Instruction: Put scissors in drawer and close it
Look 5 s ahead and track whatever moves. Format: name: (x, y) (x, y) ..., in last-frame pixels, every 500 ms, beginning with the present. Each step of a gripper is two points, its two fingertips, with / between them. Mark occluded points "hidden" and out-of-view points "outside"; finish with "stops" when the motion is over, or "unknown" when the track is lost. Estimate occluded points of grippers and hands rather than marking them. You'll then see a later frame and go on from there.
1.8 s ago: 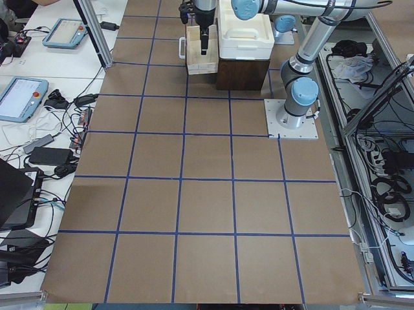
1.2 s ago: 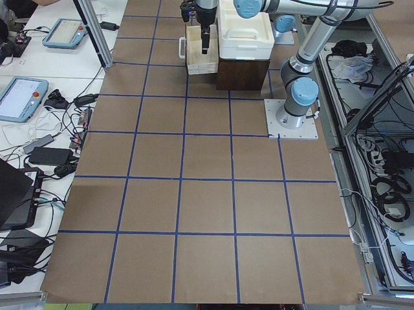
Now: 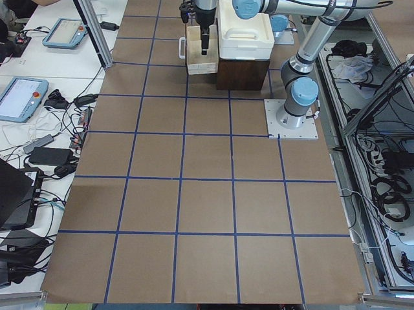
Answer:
robot's left gripper: (204, 55)/(203, 42) (205, 54)/(204, 41) (207, 56)/(206, 42) (208, 58)/(206, 44) (210, 60)/(208, 47) (209, 60)/(208, 46) (209, 60)/(208, 46) (211, 61)/(209, 48) (214, 63)/(212, 49) stops
robot's right gripper: outside outside outside (187, 4)/(197, 4) (186, 7)/(196, 6) (187, 8)/(196, 7) (188, 8)/(196, 7) stops

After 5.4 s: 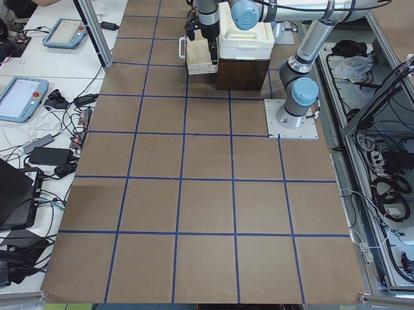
orange-handled scissors: hidden hidden hidden hidden hidden hidden hidden (200, 36) (199, 40) (198, 44) (200, 47)
robot's right gripper: (192, 9)/(197, 8) (192, 9)/(196, 9) (191, 7)/(195, 7) outside outside outside (190, 19)/(196, 19) (193, 34)/(198, 35) (195, 41)/(200, 42) (197, 43)/(202, 43) (200, 46)/(205, 46)

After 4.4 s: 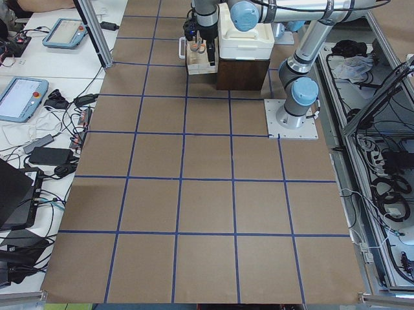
orange-handled scissors: (198, 44) (199, 46) (201, 48) (202, 50) (202, 52) stops
robot's left gripper: (213, 66)/(212, 52) (212, 66)/(212, 52) (211, 67)/(211, 53) (212, 66)/(211, 52) (212, 66)/(211, 52) (213, 66)/(212, 52) (212, 66)/(211, 52) (210, 67)/(210, 53) (206, 63)/(206, 49) (195, 55)/(197, 42) (183, 51)/(187, 39)
robot's right gripper: (196, 43)/(202, 43) (200, 46)/(205, 46) (200, 47)/(206, 47) (202, 49)/(207, 49) (201, 49)/(206, 48) (199, 49)/(209, 48) (193, 41)/(209, 41) (188, 22)/(203, 20) (184, 2)/outside outside outside

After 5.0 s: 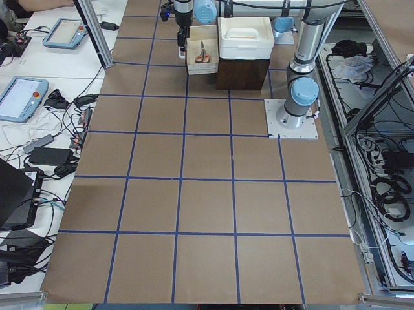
orange-handled scissors: (202, 54) (202, 54) (202, 54) (202, 54) (202, 54) (202, 54) (205, 54) (208, 54) (211, 53) (215, 53) hidden
wooden drawer with white handle: (201, 50) (201, 50) (201, 50) (201, 50) (201, 50) (201, 50) (203, 49) (206, 49) (209, 49) (214, 48) (218, 48)
robot's left gripper: (183, 51)/(187, 39) (171, 52)/(176, 40) (167, 58)/(170, 46) (170, 62)/(170, 50) (175, 63)/(174, 52) (180, 63)/(177, 52) (183, 61)/(180, 51) (187, 61)/(184, 51) (190, 61)/(187, 51) (195, 61)/(192, 51) (201, 62)/(197, 52)

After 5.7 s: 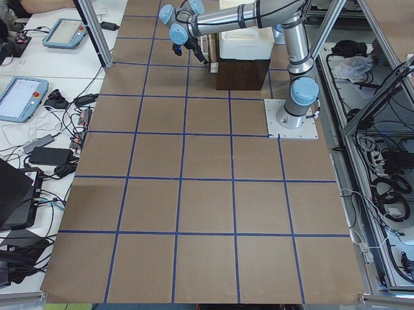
robot's left gripper: (207, 64)/(203, 55) (210, 64)/(206, 55) (213, 63)/(209, 55) (214, 63)/(210, 55) (215, 63)/(212, 55) (216, 62)/(213, 54) (213, 63)/(209, 54) (198, 61)/(194, 51) (178, 57)/(177, 45) (171, 55)/(173, 42) (176, 47)/(177, 34)

